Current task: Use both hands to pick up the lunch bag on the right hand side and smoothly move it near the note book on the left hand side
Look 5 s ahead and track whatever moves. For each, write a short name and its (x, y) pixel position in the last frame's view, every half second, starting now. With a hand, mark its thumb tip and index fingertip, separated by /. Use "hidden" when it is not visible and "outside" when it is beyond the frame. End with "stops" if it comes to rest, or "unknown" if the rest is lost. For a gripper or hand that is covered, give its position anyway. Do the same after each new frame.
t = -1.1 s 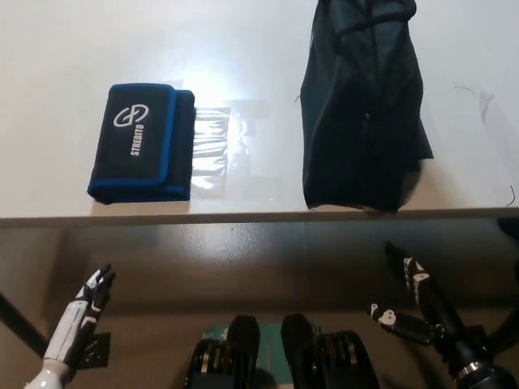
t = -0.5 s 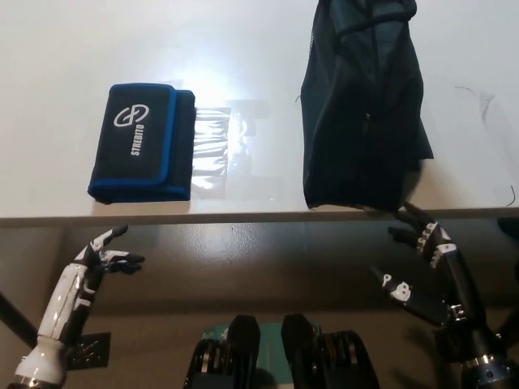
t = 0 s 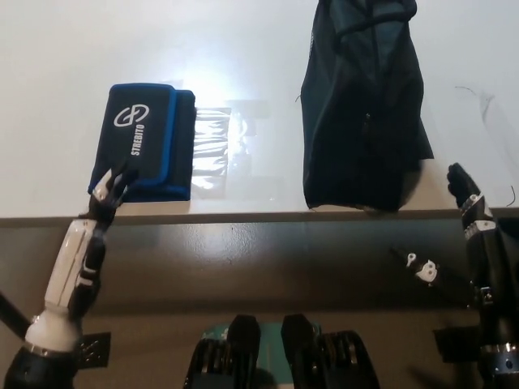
black lunch bag: (362, 101) (362, 101) (362, 101) (362, 101) (362, 101) (362, 101) (352, 86) (334, 81) (293, 86) (245, 94) (220, 98)
left robot hand: (100, 233)/(125, 163) (147, 156)/(178, 85) (193, 92)/(222, 40) (242, 55)/(263, 23) (281, 53)/(296, 27) (315, 64)/(326, 38) (322, 63)/(319, 58) (299, 58)/(302, 49) (259, 47)/(261, 41) (200, 57)/(204, 44) (163, 58)/(174, 44)
right robot hand: (392, 250)/(455, 165) (418, 215)/(491, 129) (437, 173)/(513, 91) (432, 116)/(504, 44) (422, 81)/(488, 21) (411, 58)/(472, 9) (404, 47)/(427, 21) (387, 45)/(390, 27) (340, 45)/(343, 31) (290, 50)/(289, 37) (263, 53)/(264, 40)

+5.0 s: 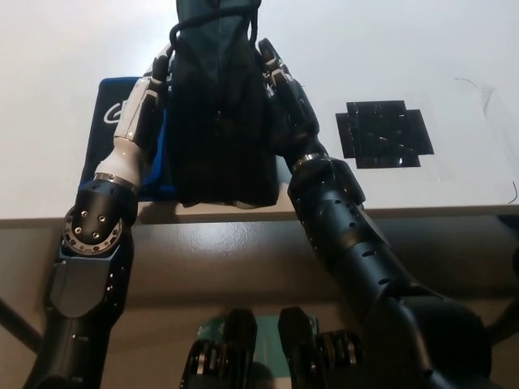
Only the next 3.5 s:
black lunch bag: (220, 98) (223, 99) (231, 100) stops
left robot hand: (163, 58)/(174, 44) (161, 73)/(174, 57) (156, 103)/(166, 83) (130, 129)/(136, 98) (85, 200)/(94, 159) (44, 237)/(58, 195) (42, 256)/(57, 220) (45, 267)/(59, 235)
right robot hand: (263, 53)/(264, 40) (261, 54)/(268, 46) (289, 87)/(303, 65) (333, 100)/(365, 59) (402, 178)/(445, 121) (413, 219)/(459, 159) (404, 238)/(449, 179) (396, 259)/(440, 195)

